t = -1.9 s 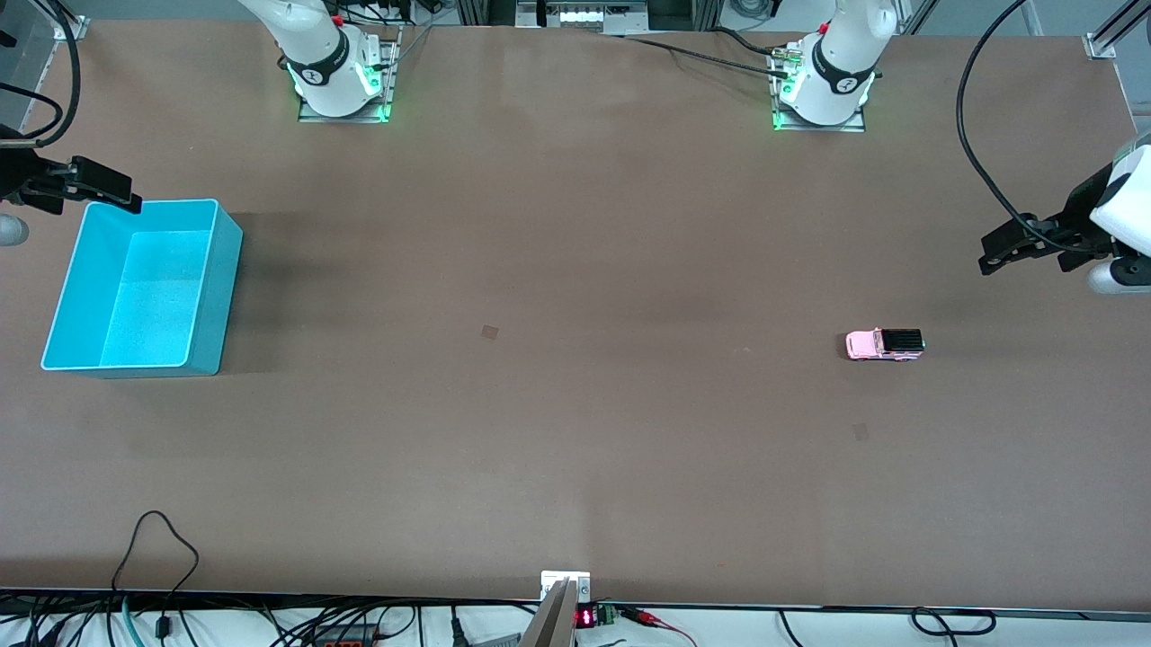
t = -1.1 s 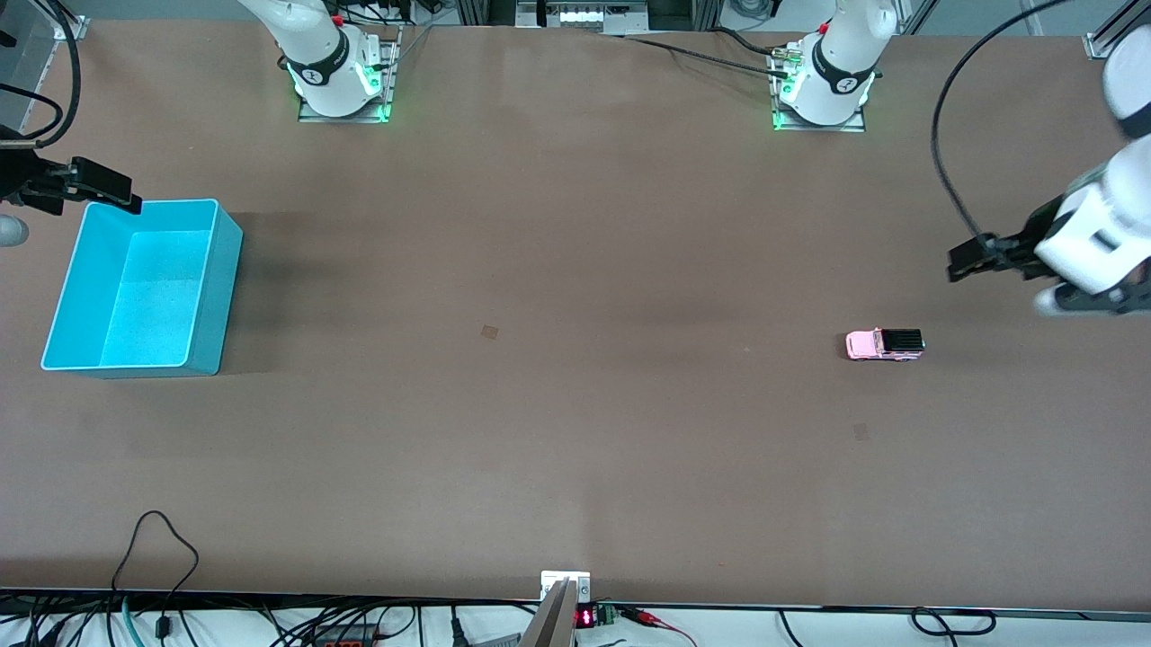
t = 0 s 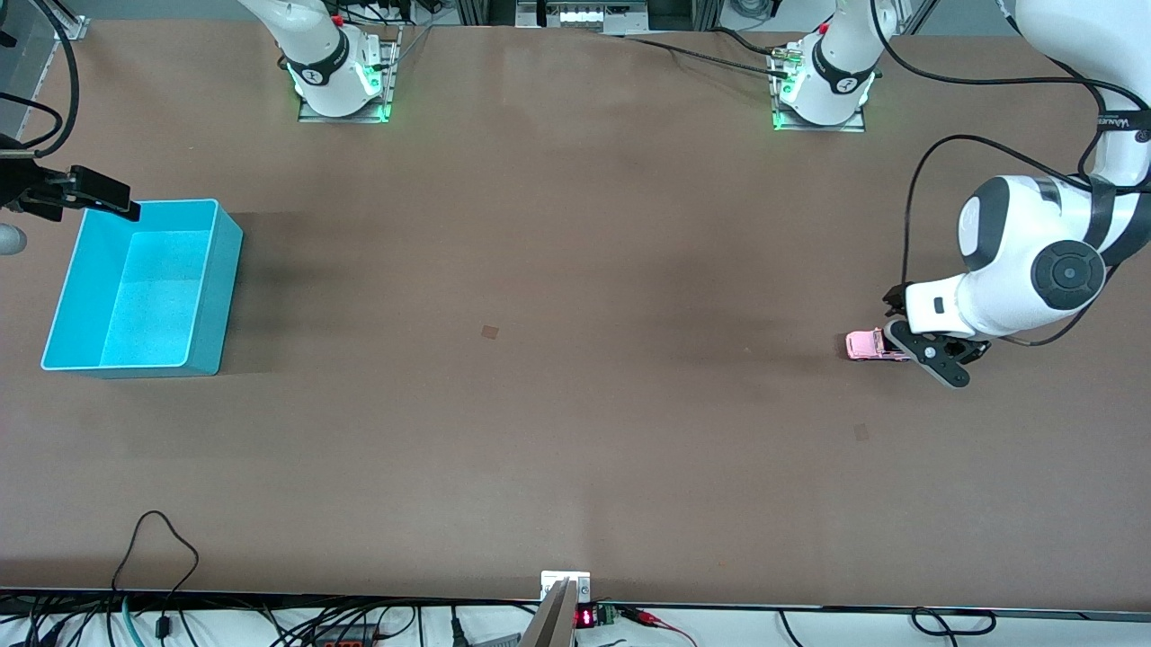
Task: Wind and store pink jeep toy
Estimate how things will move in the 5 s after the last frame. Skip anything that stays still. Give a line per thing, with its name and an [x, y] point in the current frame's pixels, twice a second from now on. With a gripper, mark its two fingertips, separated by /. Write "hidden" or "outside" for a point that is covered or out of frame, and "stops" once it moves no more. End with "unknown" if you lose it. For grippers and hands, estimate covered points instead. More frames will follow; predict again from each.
pink toy jeep: [885, 343] [885, 343] [885, 343] [885, 343] [885, 343] [885, 343] [885, 343] [890, 345] [898, 345] [909, 343] [931, 343]
robot's left gripper: [891, 313]/[933, 348] [898, 319]/[920, 364] [902, 317]/[915, 363] [894, 319]/[905, 364] [891, 318]/[900, 361] [888, 329]/[892, 357] [888, 332]/[891, 356] [892, 332]/[896, 356] [902, 331]/[906, 356] [912, 332]/[915, 356] [935, 332]/[939, 357]

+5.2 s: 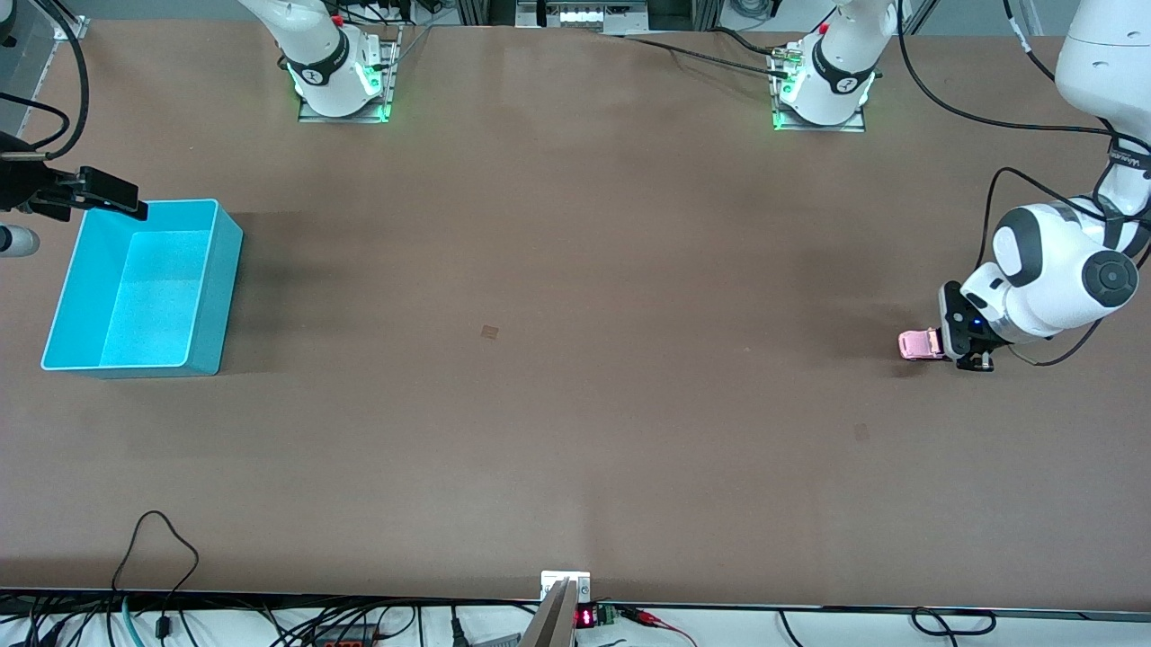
pink toy jeep: [939, 343] [964, 345] [955, 343] [915, 343] [841, 343] [744, 343] [622, 341] [500, 340] [385, 335] [285, 331] [258, 331]
robot's left gripper: [942, 333]/[946, 357] [968, 333]/[973, 357] [959, 326]/[965, 367] [989, 301]/[994, 352] [975, 302]/[979, 353] [960, 305]/[961, 356] [923, 308]/[930, 359] [876, 311]/[902, 357] [869, 339]/[918, 365] [917, 358]/[974, 365] [983, 353]/[1043, 349]
robot's right gripper: [72, 214]/[142, 213] [72, 214]/[142, 213] [72, 214]/[142, 213] [73, 213]/[143, 212] [73, 213]/[143, 212] [72, 212]/[142, 212] [70, 212]/[140, 212] [73, 214]/[142, 214] [97, 214]/[162, 213] [150, 252]/[208, 240] [200, 278]/[249, 249]

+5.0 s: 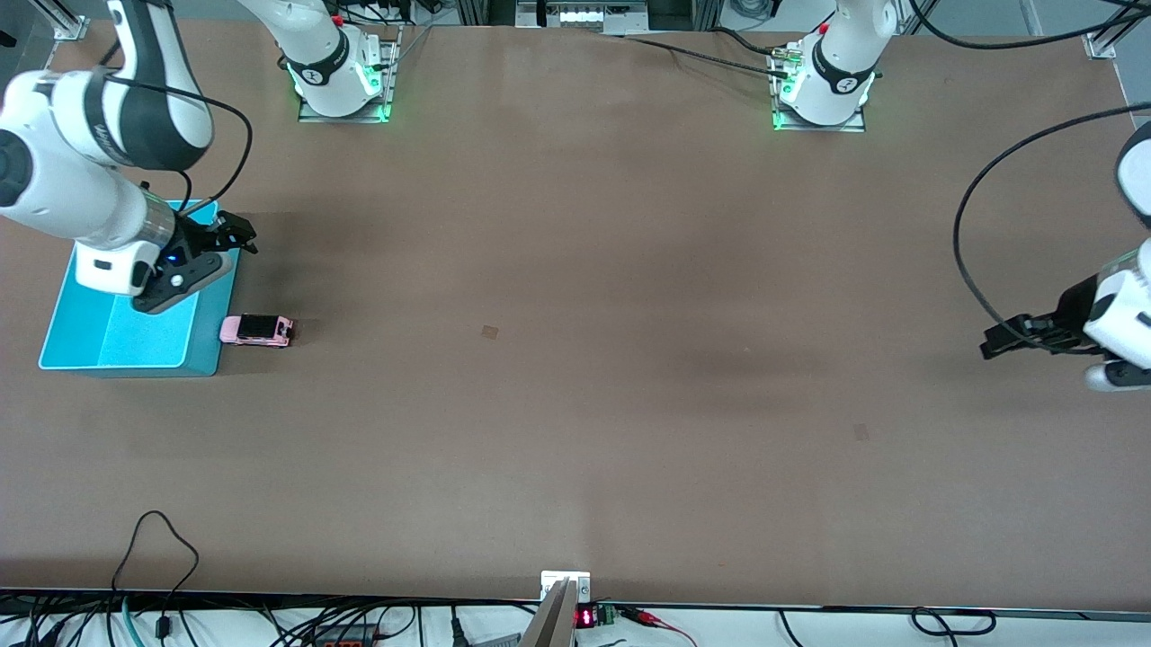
pink toy jeep: [257, 331] [257, 331] [257, 331] [257, 331] [257, 333] [251, 334] [200, 311] [126, 274] [160, 268] [175, 272] [178, 273]
robot's left gripper: [984, 352]/[1045, 348] [1012, 314]/[1079, 307] [992, 288]/[1060, 281] [981, 276]/[1048, 271] [998, 275]/[1067, 269] [987, 264]/[1056, 260] stops
robot's right gripper: [200, 279]/[249, 250] [224, 313]/[253, 269] [234, 337]/[251, 293] [255, 347]/[270, 304] [263, 341]/[271, 318] [257, 352]/[268, 327] [182, 325]/[203, 301] [112, 282]/[141, 272] [144, 284]/[170, 284] [158, 284]/[183, 285] [157, 284]/[189, 286]

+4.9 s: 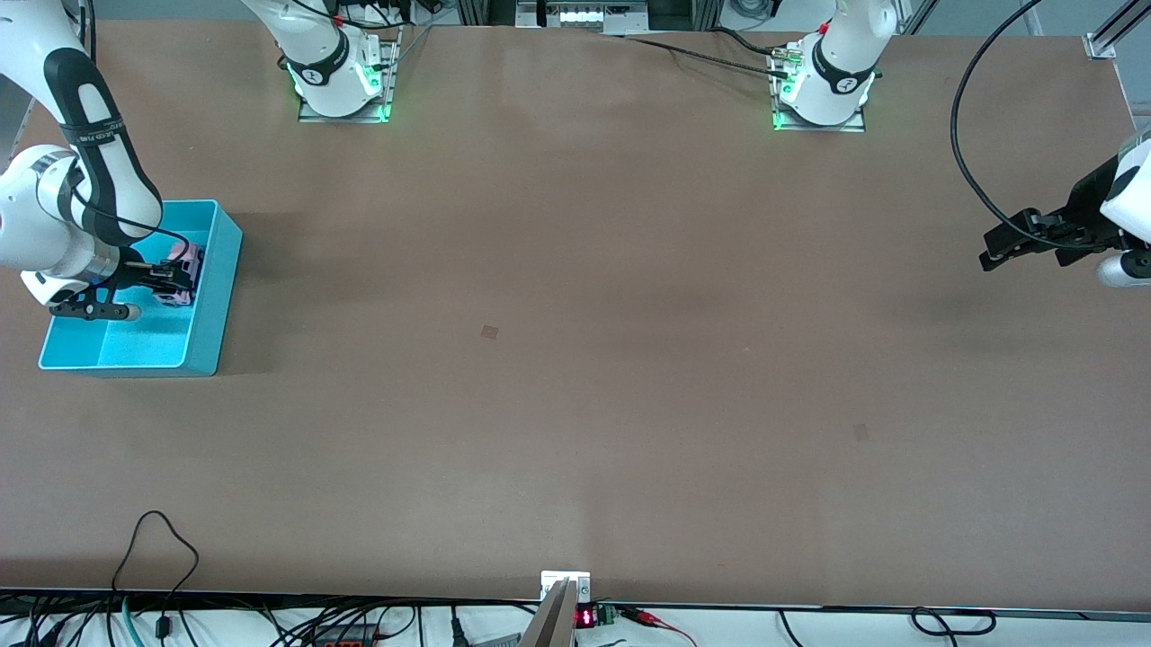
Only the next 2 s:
robot's right gripper: [159, 284]/[188, 286] [134, 277]/[179, 281] [85, 257]/[138, 257] [57, 220]/[122, 210] [100, 203]/[169, 194]

